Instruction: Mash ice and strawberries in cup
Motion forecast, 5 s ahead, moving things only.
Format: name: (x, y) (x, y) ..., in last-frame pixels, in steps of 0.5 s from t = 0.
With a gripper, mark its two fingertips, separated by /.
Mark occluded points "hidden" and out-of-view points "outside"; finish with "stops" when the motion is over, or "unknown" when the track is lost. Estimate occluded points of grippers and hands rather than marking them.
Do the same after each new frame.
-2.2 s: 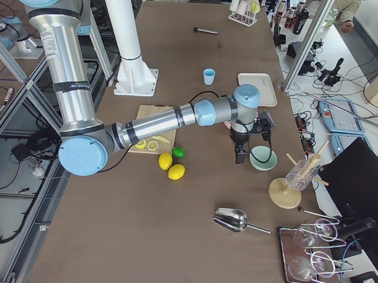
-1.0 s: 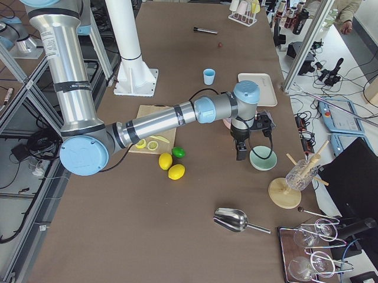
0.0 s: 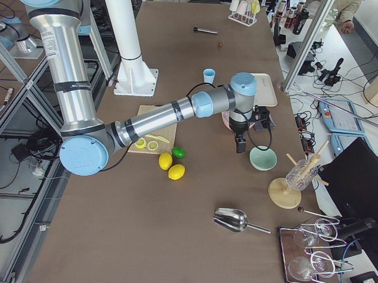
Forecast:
robot's right gripper: (235, 135)/(239, 152) (235, 133)/(238, 150) (238, 107)/(240, 121) (232, 94)/(232, 106) (232, 99)/(231, 110) (240, 106)/(237, 118) (239, 108)/(237, 119) (237, 111)/(235, 121) (235, 111)/(234, 121) (234, 114)/(233, 121) (237, 113)/(236, 118)

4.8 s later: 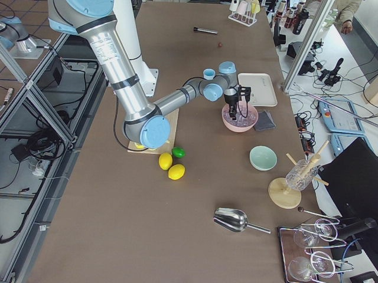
clear ice cube: (234, 120) (236, 114) (238, 108) (238, 100) (231, 89) (224, 78) (217, 70) (213, 71) hidden hidden hidden
robot's right gripper: (235, 114)/(234, 119) (238, 111)/(237, 117) (240, 106)/(239, 111) (239, 91)/(239, 96) (232, 72)/(233, 78) (223, 68)/(224, 74) (214, 63)/(216, 68) (211, 63)/(213, 68) (210, 66)/(212, 71) (208, 61)/(213, 70) (218, 62)/(223, 73)

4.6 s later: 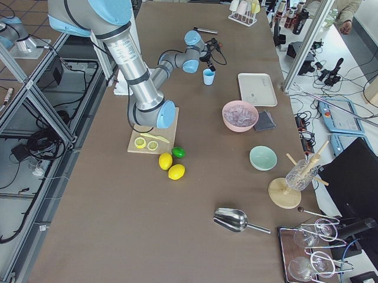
clear ice cube: (241, 122) (241, 122) (241, 122) (241, 122) (241, 122) (241, 122) (241, 122) (242, 122) (242, 123) (244, 120) (242, 106)
robot's right gripper: (209, 60)/(215, 70) (222, 63)/(227, 74) (233, 74)/(238, 85) (237, 91)/(240, 102) (239, 111)/(241, 122) (241, 110)/(243, 119) (237, 114)/(240, 122) (237, 117)/(240, 123) (240, 120)/(241, 122) (243, 119)/(245, 121) (244, 106)/(245, 109)

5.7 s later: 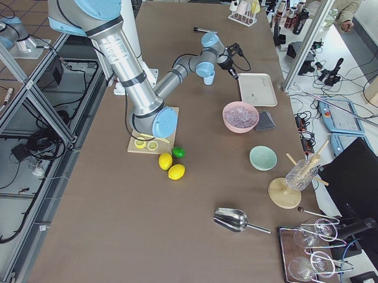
clear ice cube: (237, 79) (229, 77) (221, 74) (213, 72) hidden hidden hidden hidden hidden hidden hidden
robot's left gripper: outside/(235, 5) (241, 0)/(238, 6) (243, 3)/(240, 8) (243, 3)/(240, 9) (243, 4)/(240, 9) (243, 3)/(240, 9) (241, 9)/(238, 14) (235, 22)/(231, 27) (230, 26)/(226, 31) (224, 34)/(220, 39) (224, 39)/(219, 45)
robot's right gripper: (235, 76)/(237, 78) (222, 68)/(224, 70) (214, 67)/(216, 69) (211, 69)/(213, 71) (209, 63)/(215, 70) (221, 61)/(229, 71) (239, 75)/(246, 86) (244, 99)/(249, 113) (243, 116)/(247, 131) (240, 127)/(245, 142) (238, 134)/(242, 150)

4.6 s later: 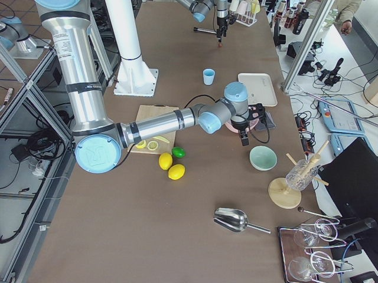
small red strawberry: (220, 45) (220, 45) (220, 45) (220, 45) (220, 45) (223, 42) (226, 38) (221, 45) (215, 51) (211, 57) (210, 61)
robot's left gripper: (224, 36)/(219, 41) (224, 40)/(219, 45) (224, 40)/(219, 46) (223, 41)/(219, 46) (223, 42)/(219, 46) (223, 43)/(221, 45) (228, 38)/(226, 39) (228, 39)/(226, 40) (220, 47)/(218, 48) (212, 58)/(210, 59) (208, 64)/(206, 65)
robot's right gripper: (240, 129)/(245, 144) (237, 135)/(241, 151) (232, 136)/(236, 152) (231, 135)/(235, 151) (232, 135)/(235, 151) (232, 134)/(236, 150) (233, 134)/(236, 150) (232, 135)/(236, 150) (232, 136)/(236, 151) (232, 135)/(236, 151) (232, 131)/(236, 147)

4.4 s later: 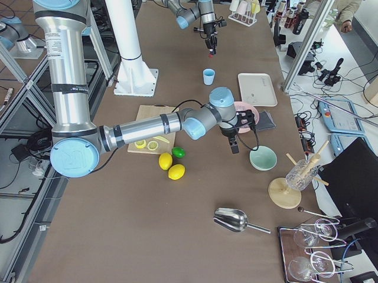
small red strawberry: (211, 55) (210, 60) (210, 64) (210, 69) hidden hidden hidden hidden hidden hidden hidden
robot's left gripper: (213, 55)/(212, 55) (208, 64)/(207, 65) (209, 66)/(208, 67) (212, 68)/(210, 69) (220, 58)/(215, 61) (233, 35)/(230, 38) (233, 21)/(230, 26) (224, 17)/(222, 23) (218, 18)/(217, 24) (216, 26)/(214, 32) (215, 29)/(213, 34)
robot's right gripper: (232, 136)/(236, 152) (232, 132)/(236, 148) (233, 131)/(237, 147) (232, 131)/(236, 146) (232, 130)/(237, 146) (231, 128)/(235, 144) (230, 129)/(234, 145) (230, 128)/(234, 144) (231, 129)/(235, 145) stops

